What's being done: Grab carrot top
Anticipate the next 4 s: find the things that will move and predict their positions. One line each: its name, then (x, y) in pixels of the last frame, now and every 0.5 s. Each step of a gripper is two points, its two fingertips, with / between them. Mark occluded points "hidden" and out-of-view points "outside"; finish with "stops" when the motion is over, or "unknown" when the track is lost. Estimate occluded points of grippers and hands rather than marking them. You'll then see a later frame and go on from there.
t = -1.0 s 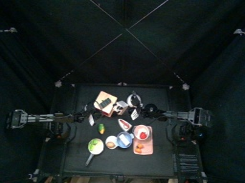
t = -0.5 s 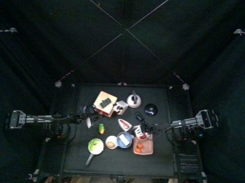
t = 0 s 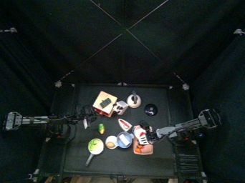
robot's right gripper: (139, 143)/(139, 143) (141, 145)/(143, 144) (138, 149)/(144, 145) (137, 148)/(143, 143) stops

